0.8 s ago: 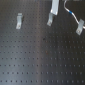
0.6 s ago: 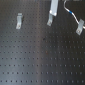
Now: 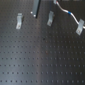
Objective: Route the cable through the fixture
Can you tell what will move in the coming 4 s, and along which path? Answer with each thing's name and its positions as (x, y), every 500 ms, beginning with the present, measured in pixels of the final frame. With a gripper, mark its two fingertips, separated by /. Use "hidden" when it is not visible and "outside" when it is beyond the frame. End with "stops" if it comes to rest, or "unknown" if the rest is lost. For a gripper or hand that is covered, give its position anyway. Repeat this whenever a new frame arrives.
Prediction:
white cable with colored tape: (70, 13) (69, 13) (68, 13) (67, 13) (66, 14) (66, 15) (66, 17) stops
robot gripper: (55, 4)/(57, 3) (52, 8)/(54, 7) (50, 10)/(52, 9) (49, 12)/(51, 11) (48, 13)/(50, 12) (49, 12)/(51, 12) (49, 12)/(51, 11) (49, 13)/(51, 12) (49, 13)/(51, 13)

